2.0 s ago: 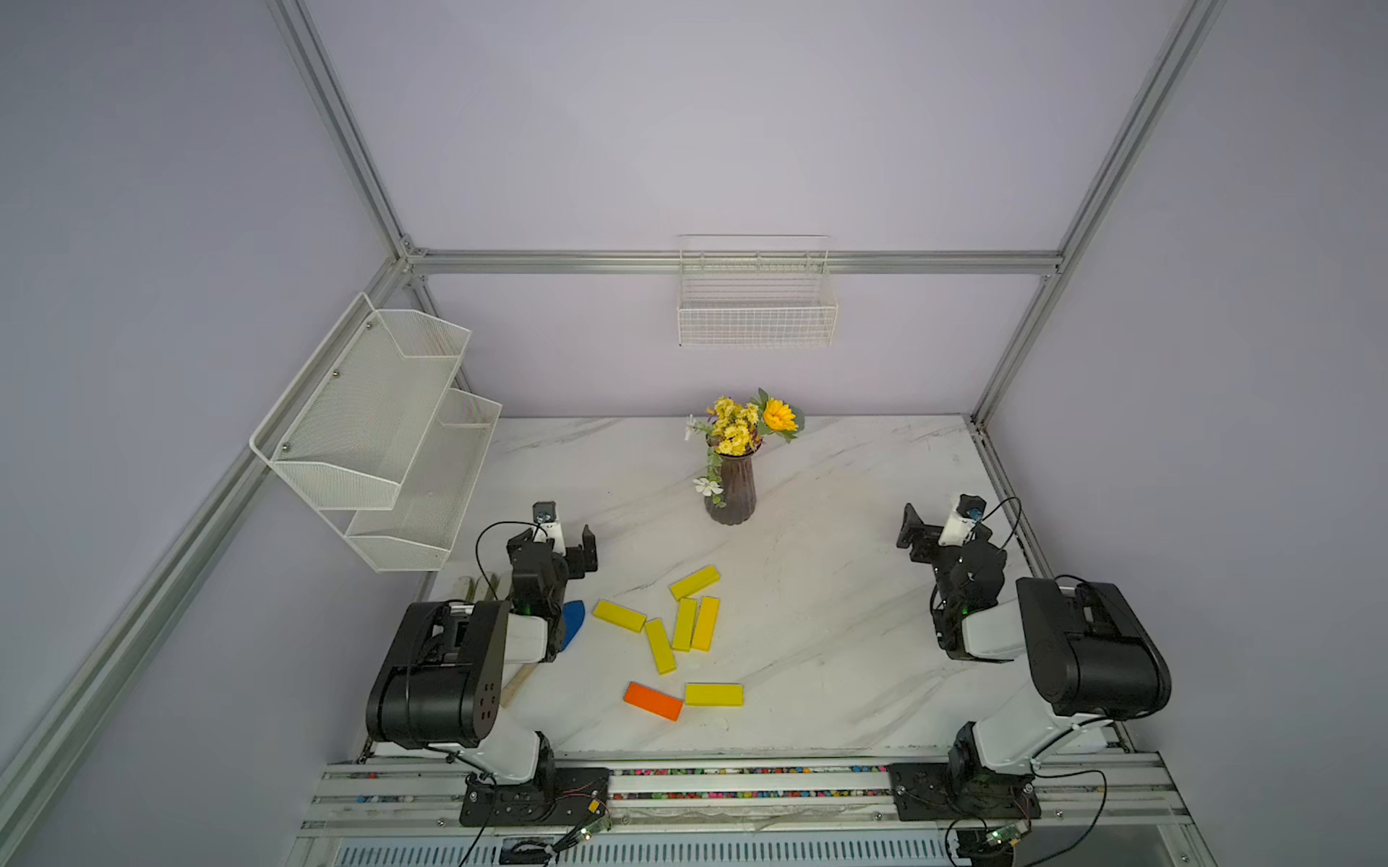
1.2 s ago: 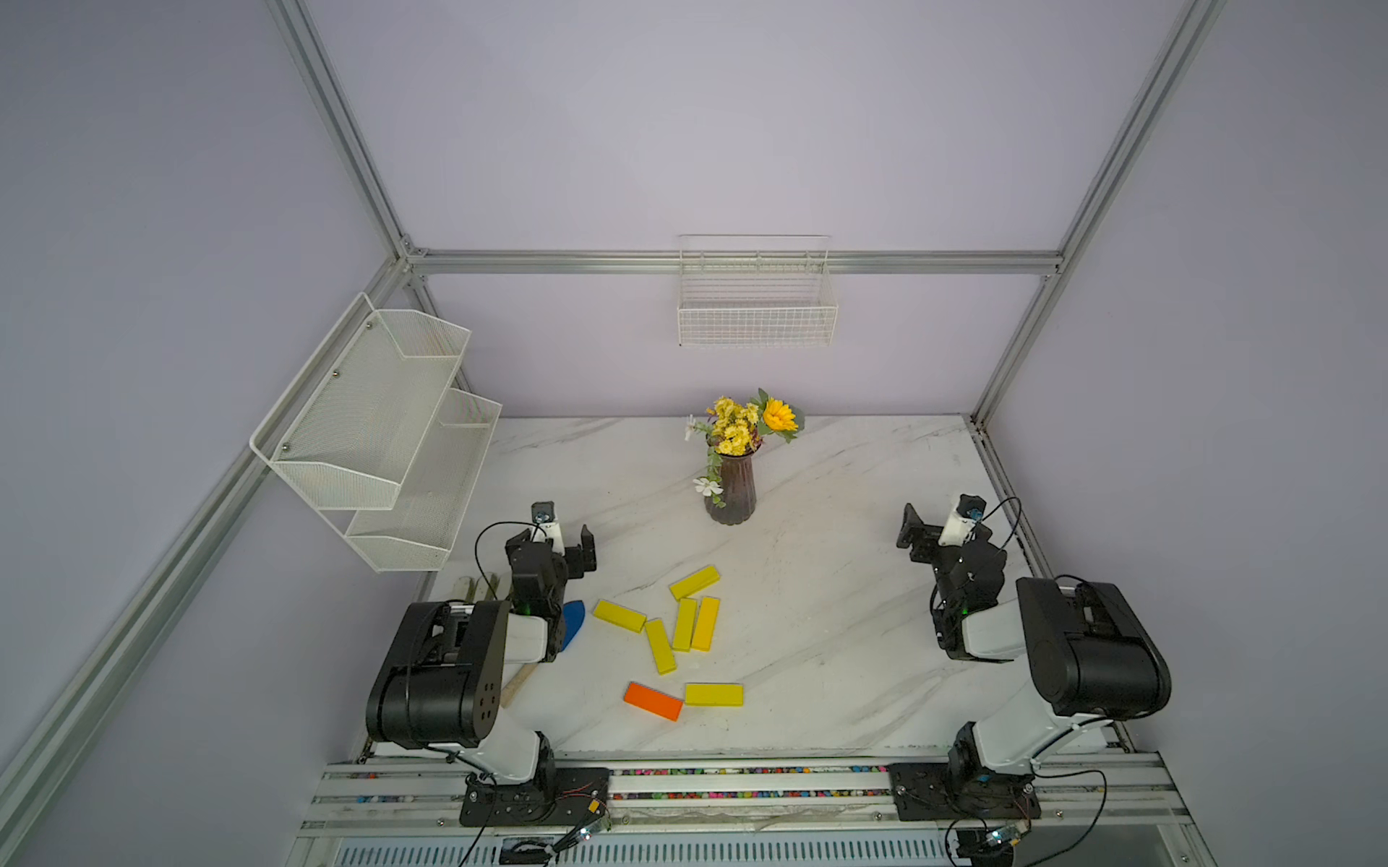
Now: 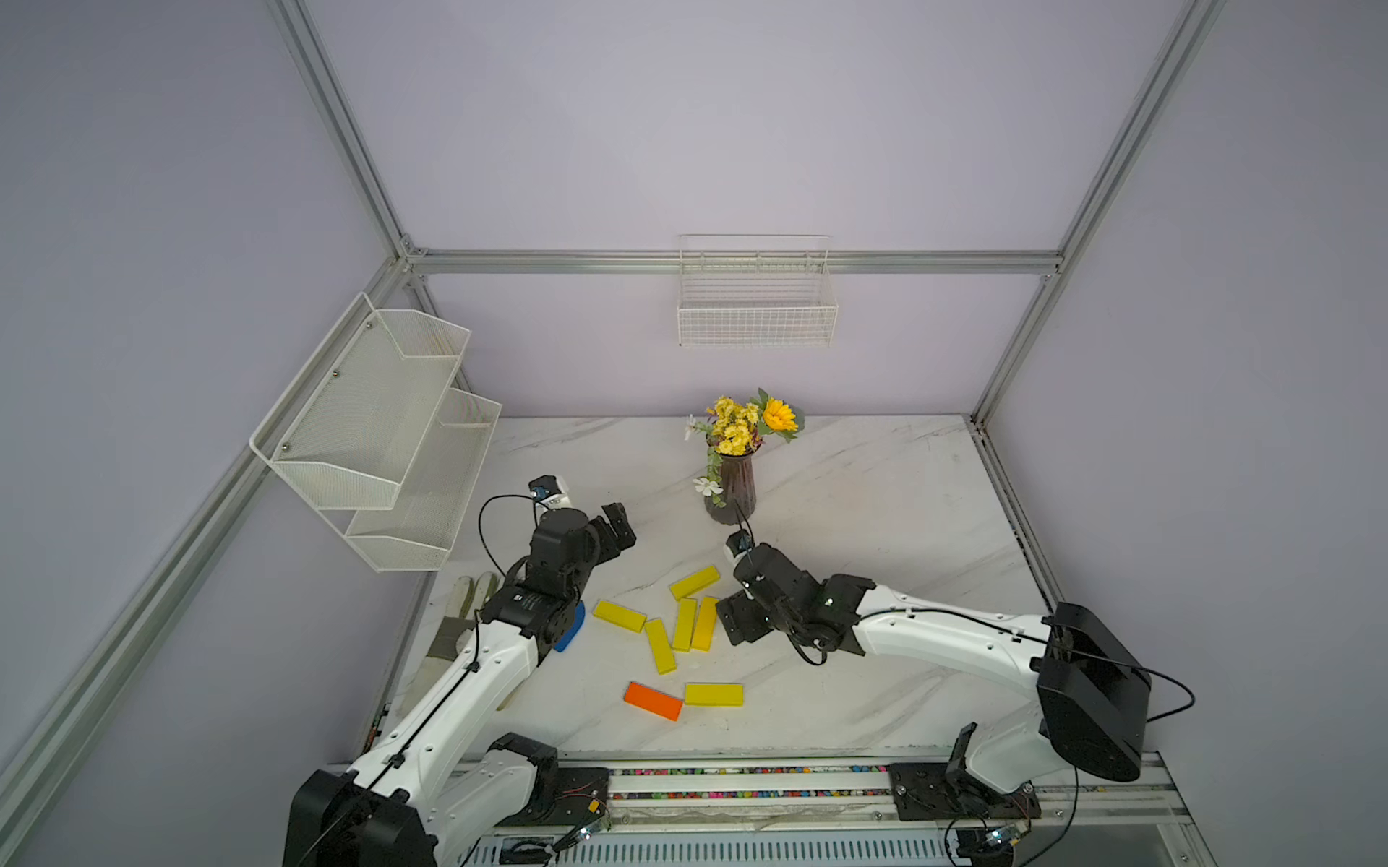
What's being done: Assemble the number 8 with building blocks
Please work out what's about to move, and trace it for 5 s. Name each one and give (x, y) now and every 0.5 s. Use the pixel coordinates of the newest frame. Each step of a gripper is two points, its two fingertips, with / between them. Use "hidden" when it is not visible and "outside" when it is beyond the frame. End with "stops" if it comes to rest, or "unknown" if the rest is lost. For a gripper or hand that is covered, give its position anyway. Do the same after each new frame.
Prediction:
amber yellow block: (705, 622) (705, 622) (705, 622) (705, 622) (713, 625) (732, 619) (751, 604) (765, 586) (767, 579) (766, 579) hidden
robot's right gripper: (720, 609)/(762, 587) (694, 605)/(737, 596) (696, 618)/(737, 614) (695, 615)/(732, 612) (698, 613)/(727, 610) (710, 614)/(725, 612) (765, 569)/(779, 571) (766, 563)/(780, 564) (757, 567)/(775, 567) (742, 545)/(789, 545) (705, 595)/(748, 581)

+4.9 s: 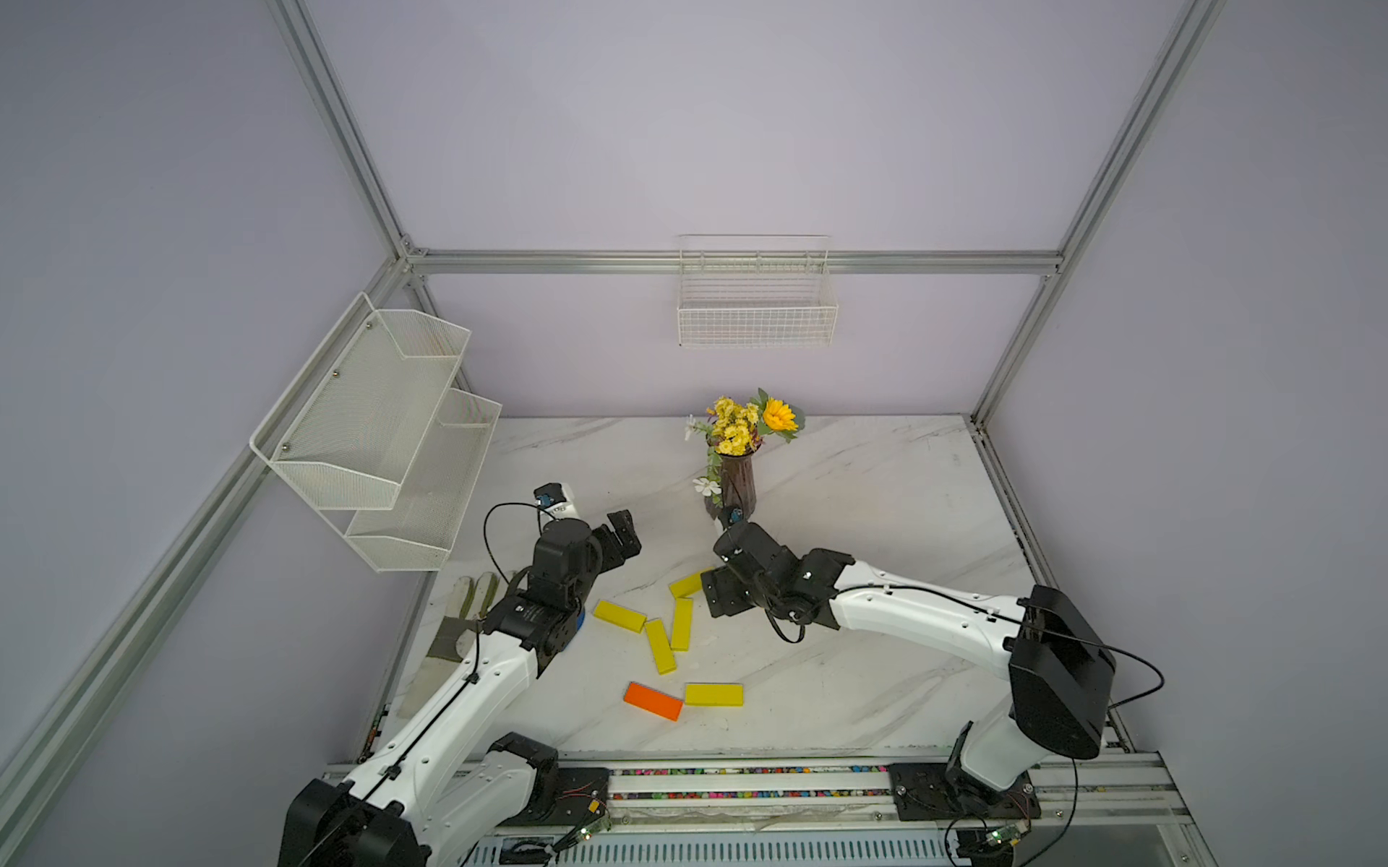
robot's right gripper: (707, 584)/(750, 569) (675, 592)/(721, 574) (690, 615)/(726, 594) (702, 691)/(724, 655) (711, 715)/(726, 675) (710, 715)/(722, 676) (712, 699)/(715, 682) (745, 618)/(746, 599) (813, 571)/(815, 555) (813, 544)/(812, 530) (804, 558)/(801, 544)

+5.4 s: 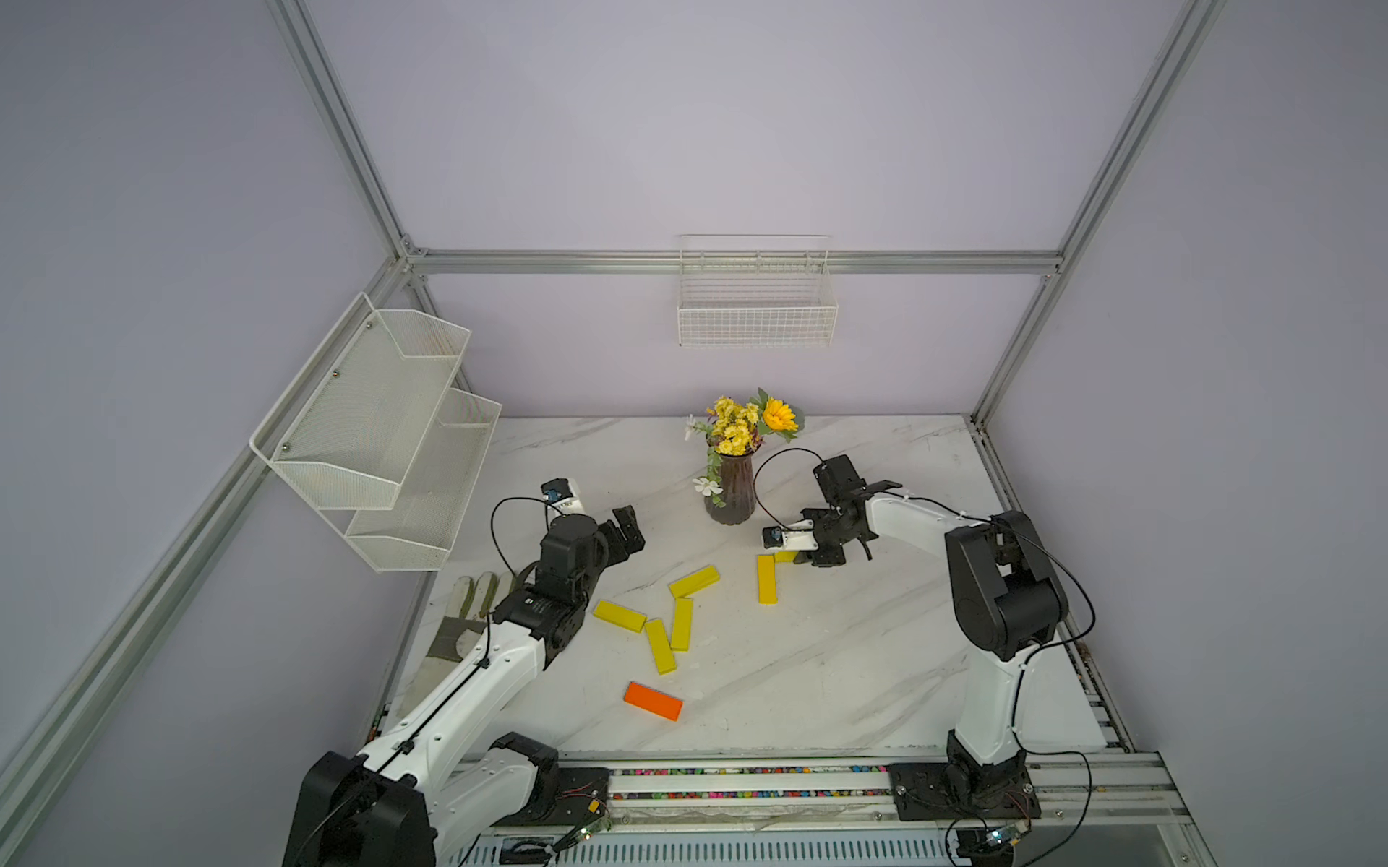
robot's left gripper: (580, 528)/(632, 509) (580, 528)/(632, 509) (580, 527)/(632, 509) (580, 527)/(632, 509) (580, 527)/(632, 509) (580, 527)/(632, 508) (579, 523)/(630, 505) (581, 517)/(633, 499) (566, 507)/(620, 487) (544, 495)/(601, 472) (545, 506)/(602, 484)
robot's right gripper: (795, 561)/(792, 547) (795, 559)/(793, 545) (796, 558)/(793, 545) (795, 558)/(793, 544) (792, 566)/(787, 541) (793, 578)/(786, 533) (807, 474)/(853, 441) (709, 535)/(756, 510) (637, 603)/(678, 574) (657, 719)/(677, 689) (645, 724)/(663, 693)

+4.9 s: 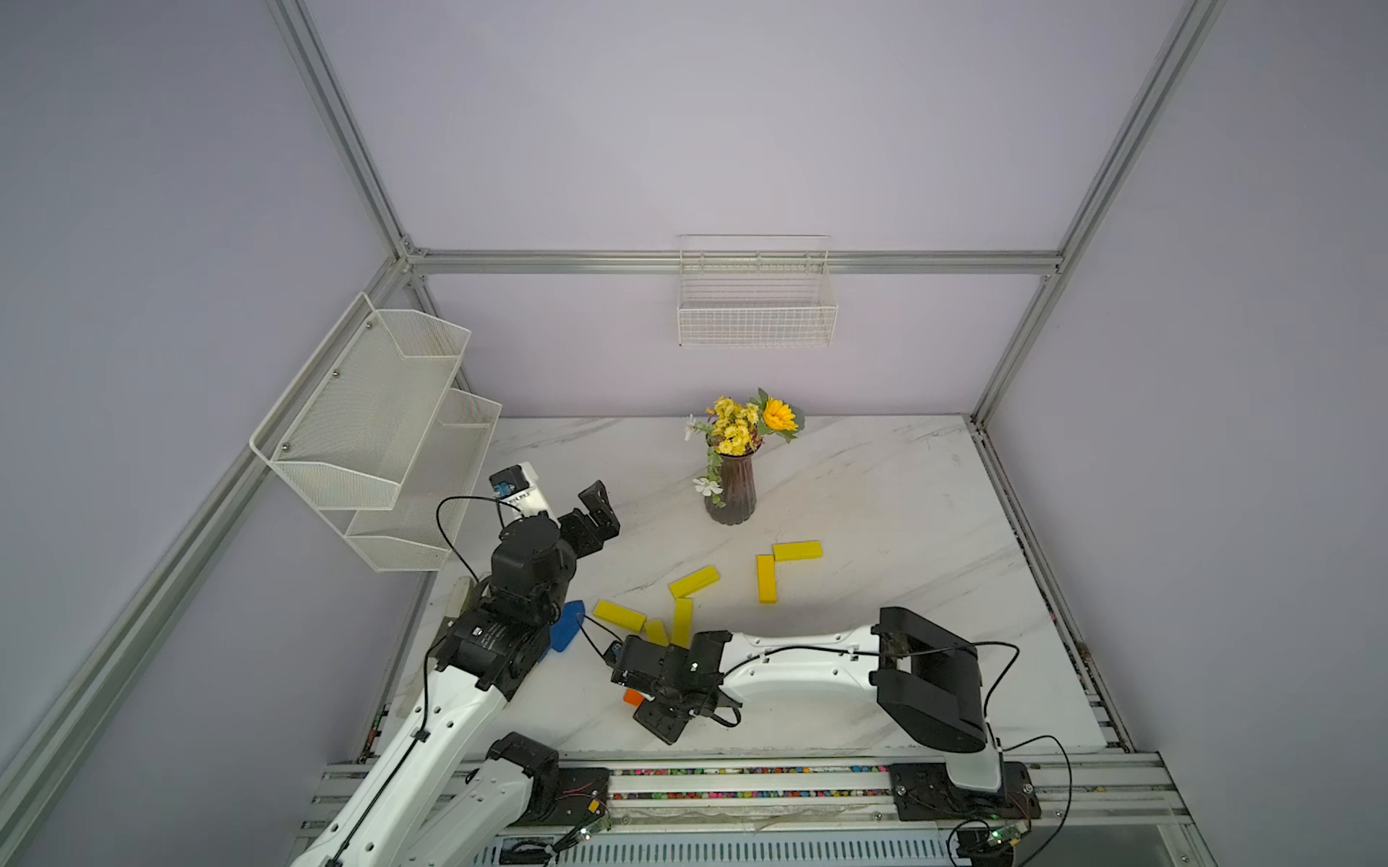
orange block: (653, 700) (653, 700) hidden hidden hidden hidden (809, 604) stops
robot's right gripper: (649, 725)/(668, 695) (645, 725)/(660, 692) (646, 714)/(653, 694) (690, 677)/(692, 659) (792, 599)/(793, 582) (811, 613)/(810, 597) (810, 614)/(808, 598) stops

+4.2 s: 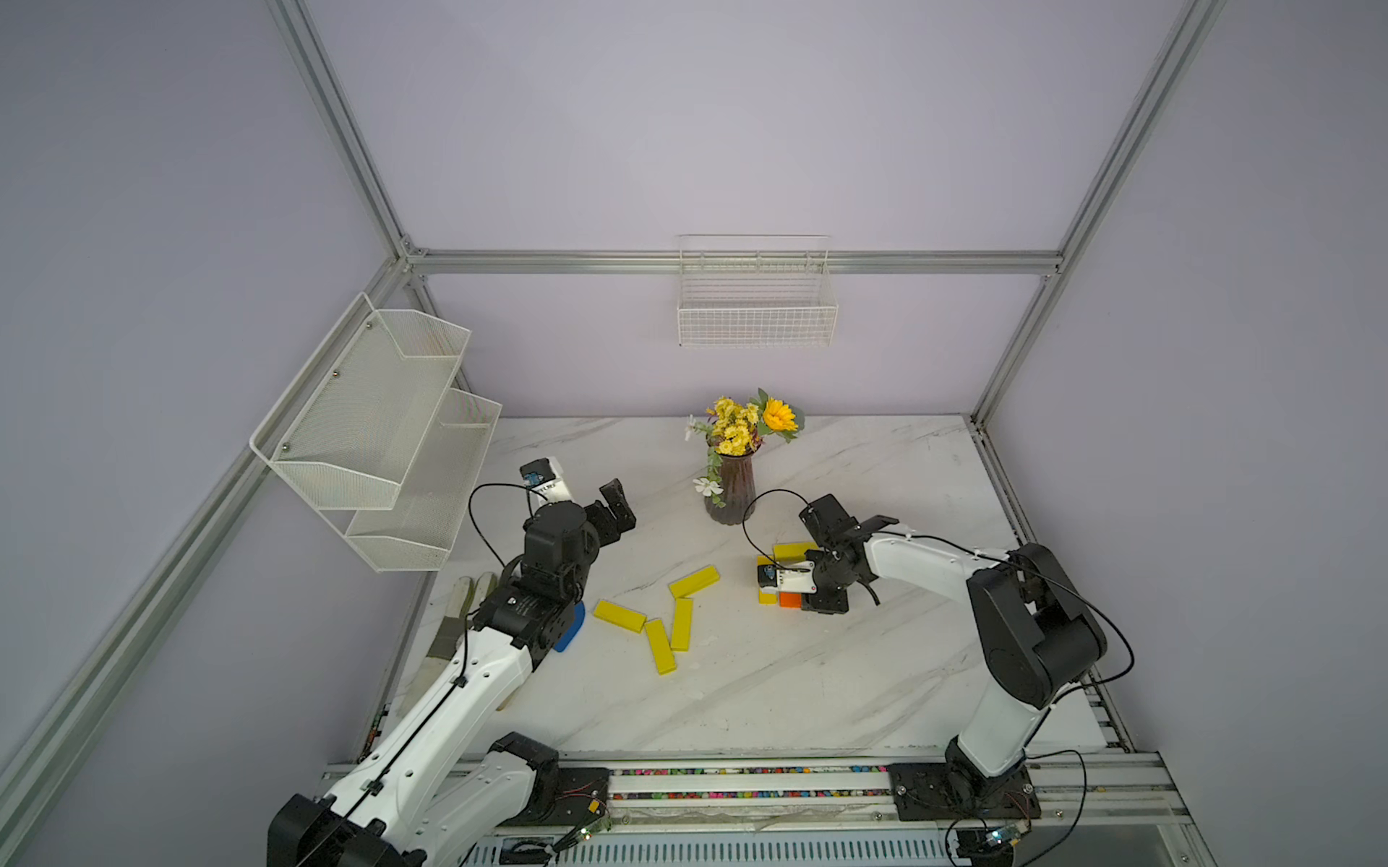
yellow block: (683, 624) (683, 624) (683, 624) (683, 624) (683, 624) (683, 624) (683, 624) (683, 624) (667, 622) (606, 603) (577, 594)
yellow block: (620, 616) (620, 616) (620, 616) (620, 616) (620, 616) (620, 616) (620, 616) (620, 616) (613, 614) hidden (520, 577)
yellow block: (659, 646) (659, 646) (659, 646) (659, 646) (659, 646) (659, 646) (659, 646) (659, 646) (657, 651) (656, 706) (655, 733)
robot's right gripper: (804, 608)/(803, 593) (802, 609)/(800, 594) (799, 621)/(796, 575) (802, 627)/(799, 579) (799, 470)/(850, 429) (665, 570)/(709, 553) (666, 591)/(700, 589) (667, 617)/(700, 614) (677, 621)/(688, 619) (683, 607)/(712, 601) (688, 600)/(722, 591)

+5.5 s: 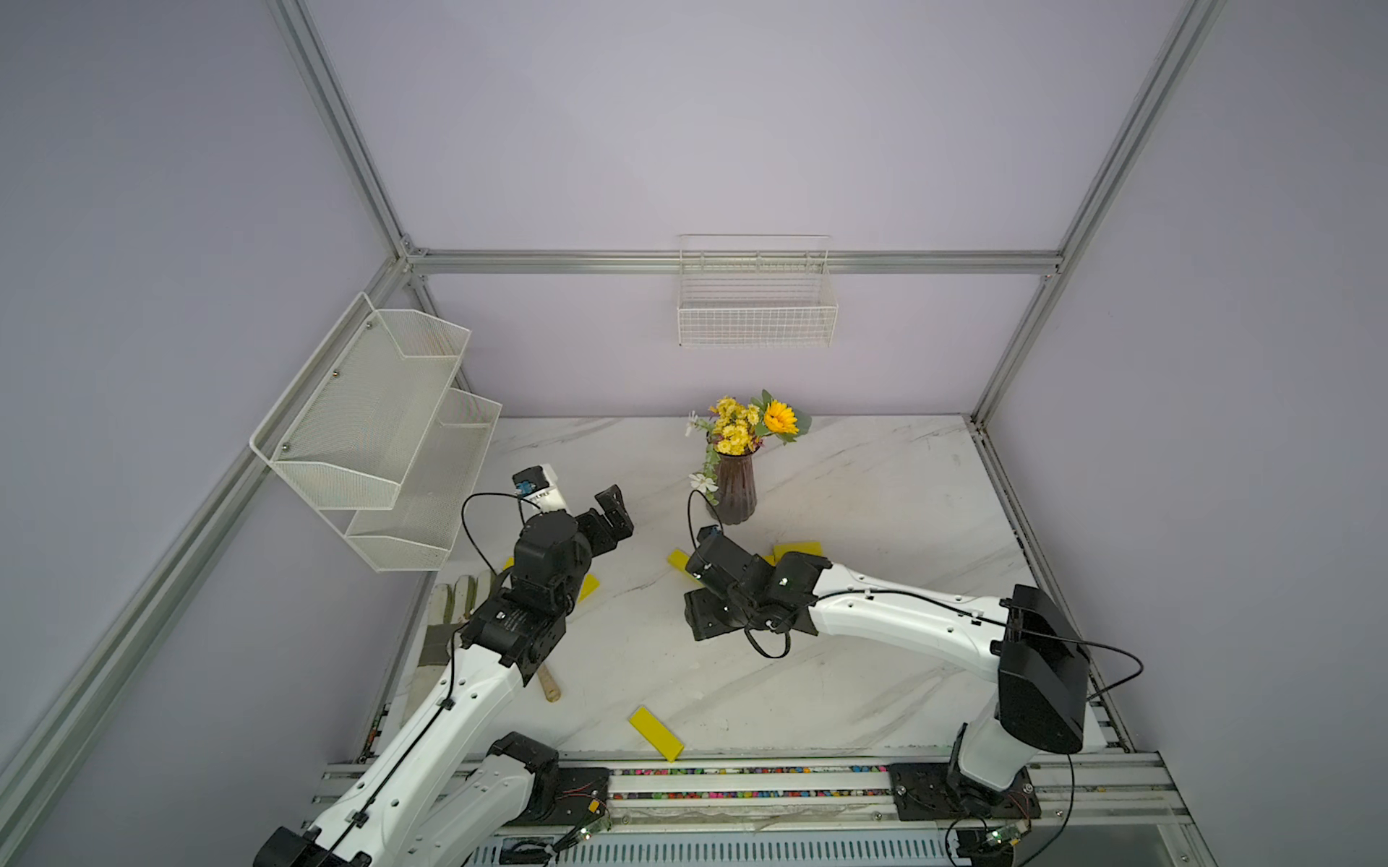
yellow block: (655, 733) (655, 733) (655, 733) (655, 733) (658, 729) (662, 722) (673, 709) (733, 671) (774, 662) (777, 649) (773, 639)
robot's right gripper: (688, 616)/(722, 606) (654, 671)/(685, 652) (642, 735)/(671, 703) (648, 747)/(674, 712) (648, 741)/(670, 714) (653, 730)/(672, 707) (663, 711)/(675, 699) (725, 656)/(742, 652) (773, 658)/(790, 660) (772, 646)/(788, 647) (765, 634)/(781, 634)

